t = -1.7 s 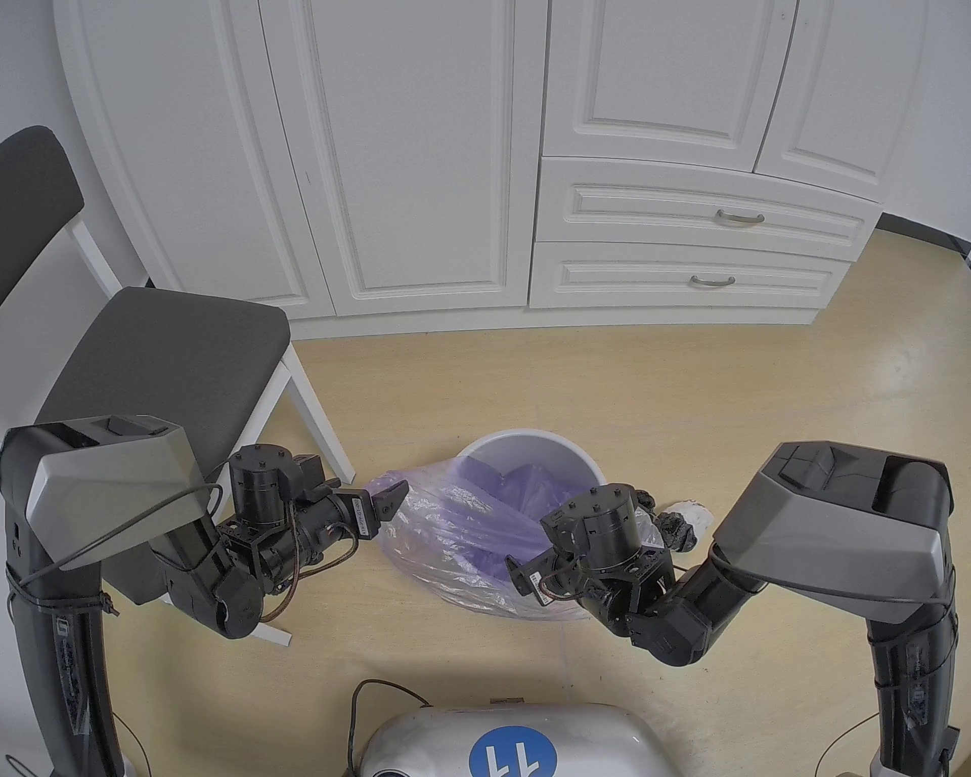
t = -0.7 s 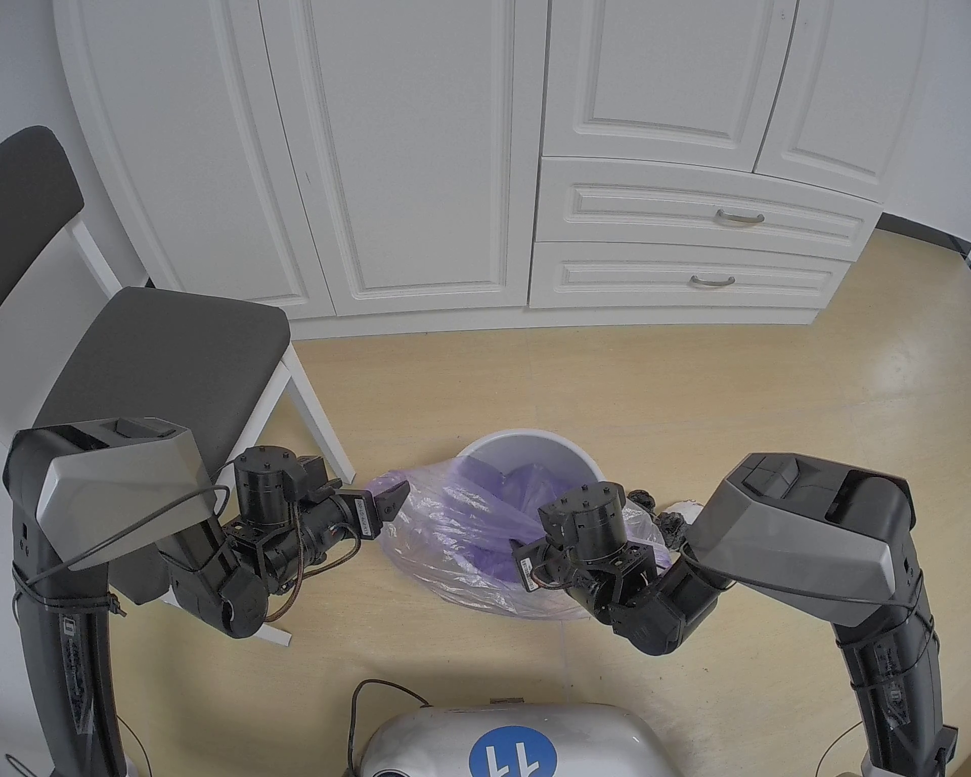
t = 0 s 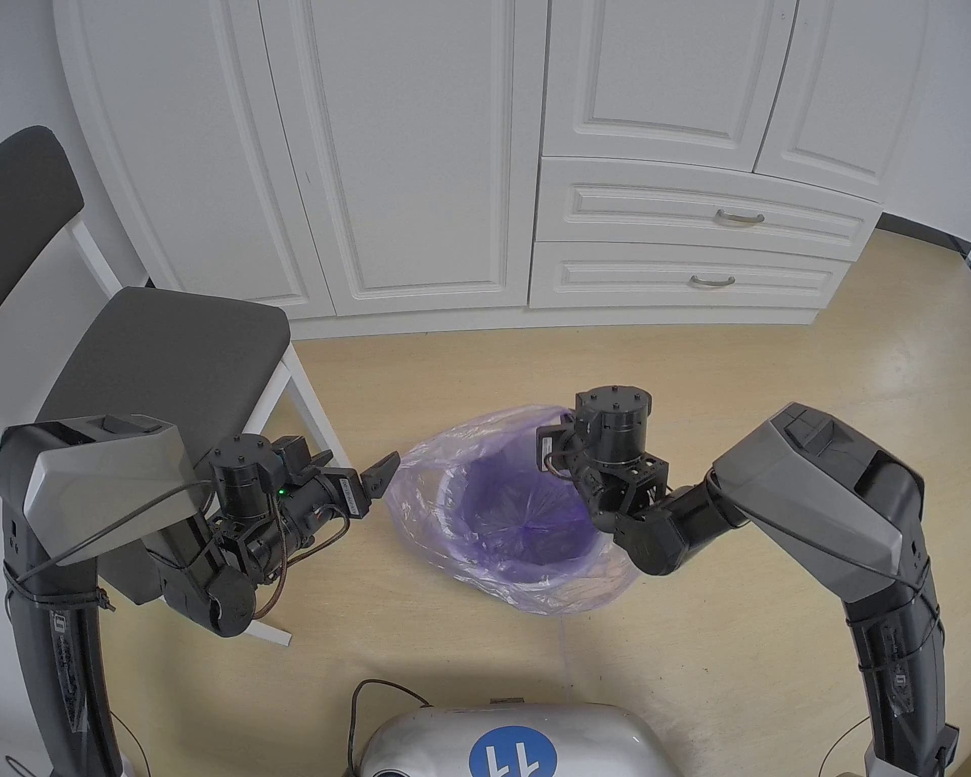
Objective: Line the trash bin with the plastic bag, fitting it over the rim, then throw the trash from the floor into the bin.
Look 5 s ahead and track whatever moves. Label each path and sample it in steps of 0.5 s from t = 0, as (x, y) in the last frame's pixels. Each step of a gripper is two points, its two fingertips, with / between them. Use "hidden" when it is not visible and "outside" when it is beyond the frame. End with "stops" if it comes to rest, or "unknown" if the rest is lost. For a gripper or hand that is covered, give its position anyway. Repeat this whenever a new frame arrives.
robot's left gripper: (331, 459)/(395, 461) (333, 454)/(394, 461) (341, 462)/(403, 472) (379, 477)/(447, 489) (406, 462)/(483, 462) (412, 447)/(486, 444) (411, 449)/(482, 446) (391, 430)/(457, 423) (385, 416)/(446, 401) (377, 439)/(434, 423) (367, 474)/(425, 460)
robot's right gripper: (566, 413)/(569, 413) (558, 389)/(588, 393) (545, 398)/(616, 399) (577, 419)/(653, 426) (591, 436)/(660, 453) (622, 442)/(675, 464) (625, 481)/(677, 501) (625, 474)/(675, 494) (626, 460)/(672, 490) (622, 459)/(667, 492) (617, 485)/(665, 514)

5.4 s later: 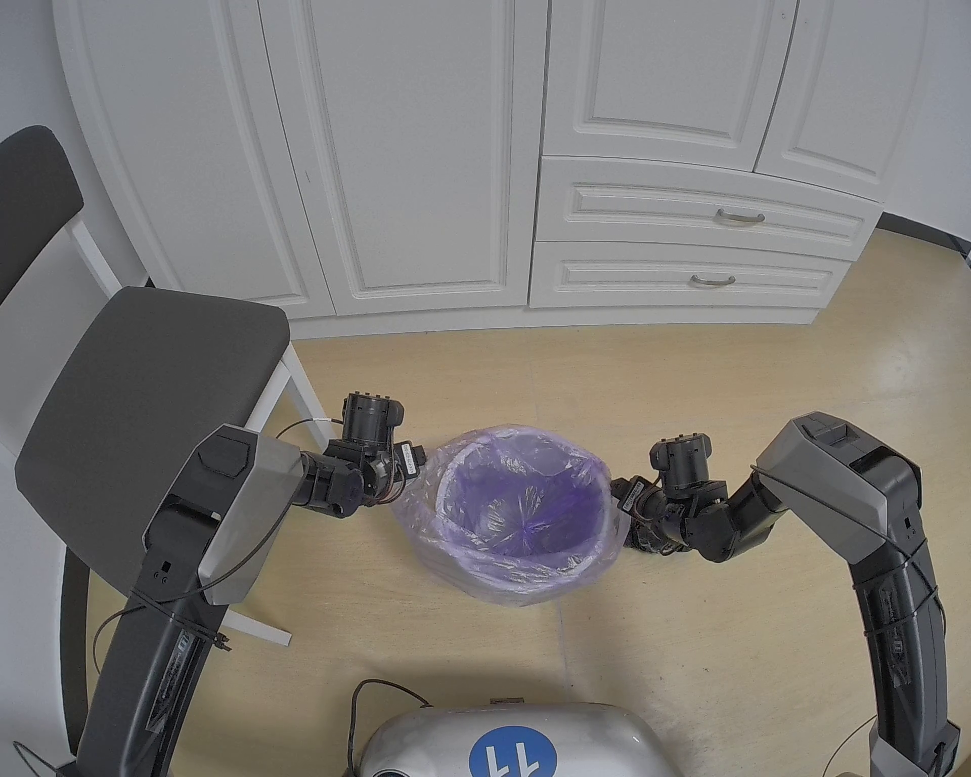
robot's left gripper: (361, 470)/(418, 456) (359, 449)/(418, 432) (351, 451)/(413, 438) (361, 471)/(427, 471) (397, 497)/(470, 507) (402, 517)/(475, 524) (363, 528)/(436, 545) (351, 538)/(420, 556) (353, 525)/(417, 529) (353, 541)/(415, 543) (336, 548)/(397, 553)
robot's right gripper: (612, 487)/(660, 516) (619, 484)/(668, 512) (612, 547)/(668, 556) (596, 585)/(655, 585) (587, 600)/(647, 595) (587, 605)/(648, 599) (588, 605)/(648, 599) (589, 604)/(649, 599) (590, 601)/(650, 596) (603, 583)/(663, 581) (620, 568)/(678, 569)

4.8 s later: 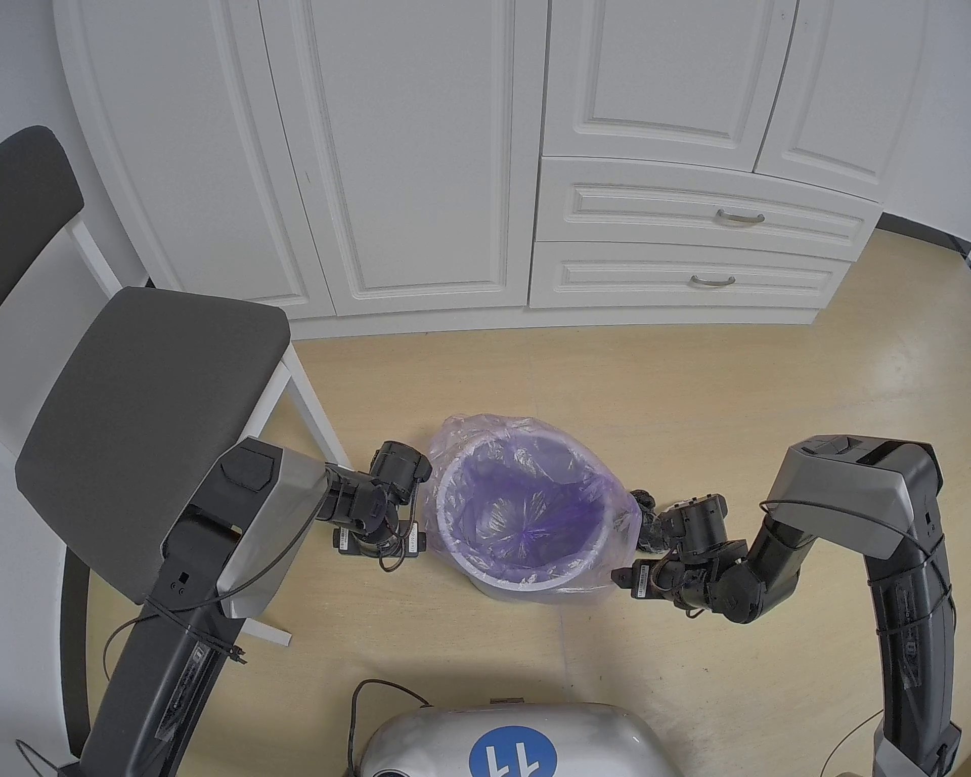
purple plastic bag: (528, 510) (522, 511) (511, 517) (511, 524) (512, 528) (514, 528) (515, 528) (513, 524) (511, 526) (515, 528) (520, 527)
robot's left gripper: (351, 549)/(412, 552) (311, 537)/(373, 542) (296, 493)/(360, 492) (307, 458)/(376, 449) (337, 500)/(407, 497) (363, 522)/(429, 519) (390, 525)/(458, 524) (372, 530)/(439, 529) (357, 520)/(423, 516) (362, 541)/(425, 540) (363, 533)/(426, 531)
robot's right gripper: (616, 574)/(674, 575) (621, 541)/(677, 548) (612, 480)/(662, 501) (602, 520)/(654, 534) (606, 527)/(658, 540) (609, 527)/(661, 540) (608, 528)/(660, 540) (608, 521)/(660, 536) (616, 476)/(662, 503) stops

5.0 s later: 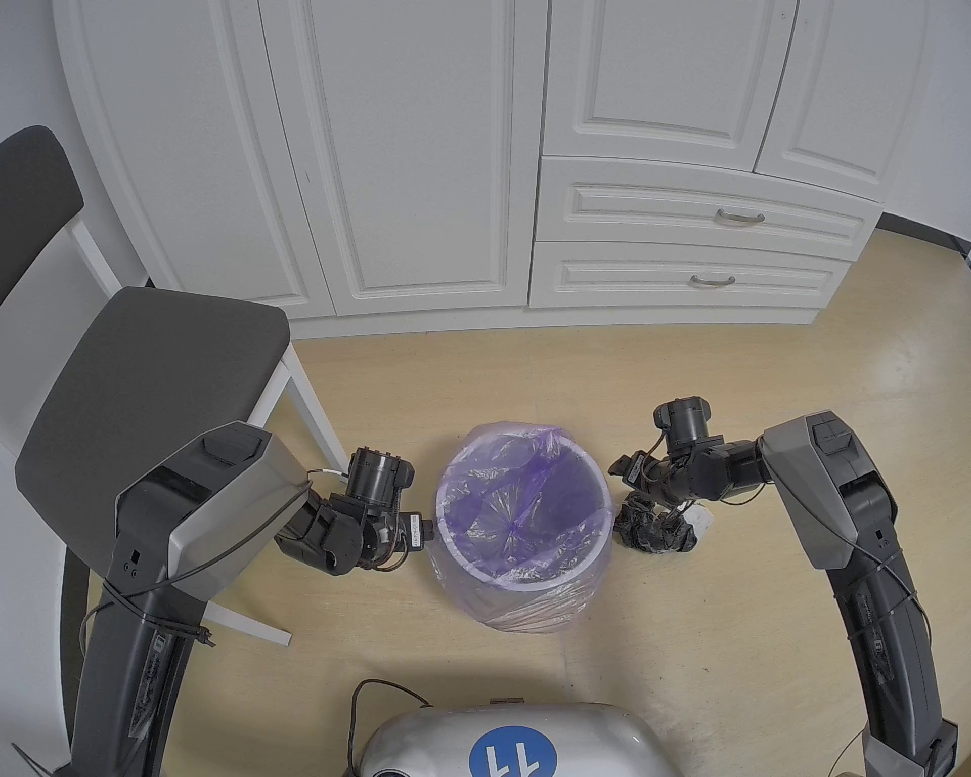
robot's left gripper: (363, 533)/(426, 531) (362, 519)/(424, 517) (368, 536)/(430, 534) (354, 533)/(419, 533) (346, 528)/(412, 528) stops
robot's right gripper: (613, 472)/(659, 500) (611, 477)/(658, 503) (616, 455)/(662, 485) (594, 432)/(648, 464) (549, 517)/(616, 526) (548, 536)/(616, 542) (545, 564)/(614, 564) (563, 583)/(631, 572) (573, 577)/(642, 564) (582, 600)/(648, 577) (574, 598)/(639, 575)

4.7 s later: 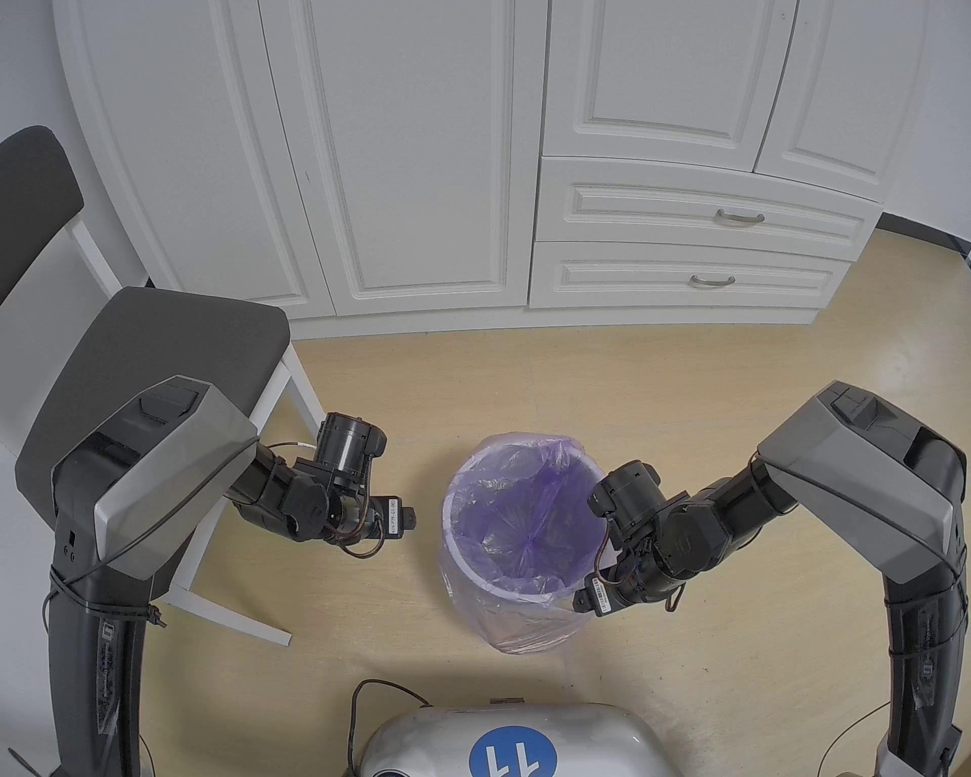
purple plastic bag: (528, 540) (527, 530) (526, 512) (527, 492) stops
white round trash bin: (529, 522) (528, 514) (527, 499) (528, 483) stops
robot's left gripper: (345, 525)/(410, 525) (345, 526)/(410, 526) (338, 522)/(403, 521) (340, 517)/(405, 517) (340, 518)/(404, 518) (339, 518)/(404, 518) (338, 519)/(403, 518) (337, 518)/(401, 517) (336, 517)/(401, 516) (332, 497)/(398, 494) (371, 465)/(443, 461)
robot's right gripper: (581, 607)/(647, 583) (575, 591)/(639, 567) (583, 561)/(646, 542) (607, 521)/(667, 511) (624, 510)/(680, 505) (617, 492)/(666, 505) (626, 494)/(674, 503) (613, 509)/(665, 517) (598, 514)/(651, 523) (620, 500)/(667, 515) (621, 492)/(666, 509)

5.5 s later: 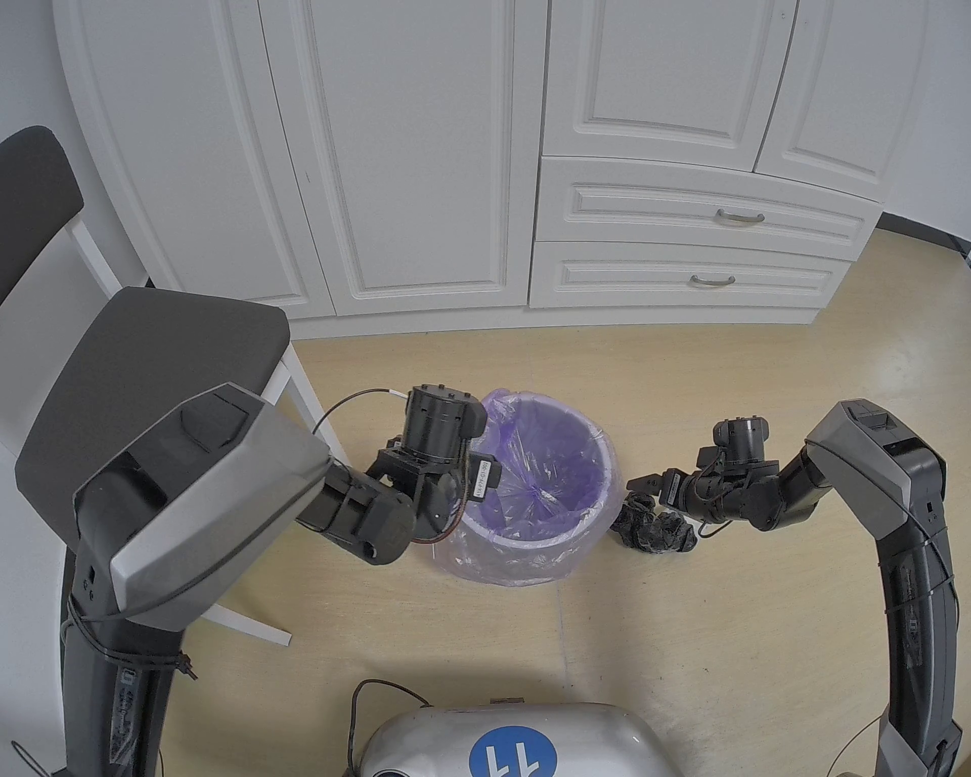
robot's left gripper: (413, 447)/(487, 463) (438, 459)/(503, 488) (425, 456)/(487, 486) (386, 407)/(449, 434) (377, 389)/(442, 414) (398, 395)/(471, 414) (397, 411)/(470, 412) (400, 434)/(470, 438) (382, 441)/(449, 442) (366, 431)/(432, 429) (363, 448)/(426, 445)
robot's right gripper: (629, 488)/(670, 506) (622, 503)/(666, 514) stops

